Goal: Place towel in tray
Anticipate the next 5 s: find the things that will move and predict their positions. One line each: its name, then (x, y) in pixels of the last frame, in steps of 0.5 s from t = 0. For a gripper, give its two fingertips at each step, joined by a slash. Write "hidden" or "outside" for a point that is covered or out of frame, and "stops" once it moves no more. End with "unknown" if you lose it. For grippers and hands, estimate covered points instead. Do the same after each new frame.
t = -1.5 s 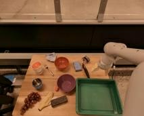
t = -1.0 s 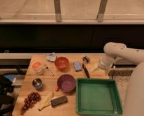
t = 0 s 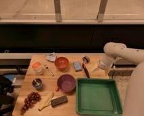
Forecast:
robot's right gripper: (93, 72)/(106, 75) (93, 72)/(106, 75) (92, 69)/(106, 72) (81, 62)/(94, 63) (67, 58)/(80, 56) (64, 57)/(77, 55) (61, 57)/(73, 53) (51, 54)/(62, 48) (48, 51)/(58, 46) (48, 53)/(58, 48) (47, 55)/(57, 50)

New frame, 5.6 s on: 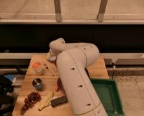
small pale blue-white towel: (51, 57) (51, 57) (51, 58) (51, 57) (54, 53) (56, 51) (60, 57) (65, 64) (73, 71) (75, 74) (77, 76)
robot's right gripper: (49, 57)/(59, 54) (48, 58)/(58, 55) (50, 58)/(57, 56) (53, 57)/(54, 56) (57, 53)/(58, 53) (60, 49)/(61, 49) (63, 54)/(64, 54) (68, 62)/(68, 62) (76, 70)/(77, 69) (78, 71)/(79, 71) (79, 72)/(80, 72)

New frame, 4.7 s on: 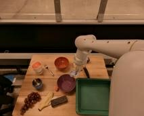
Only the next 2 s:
small pale blue-white towel: (74, 73) (79, 77) (81, 81) (83, 85) (84, 89)
robot's right gripper: (78, 71)/(79, 71) (82, 75)/(83, 75) (88, 84)/(90, 84) (83, 88)/(92, 89) (81, 85)/(96, 88)

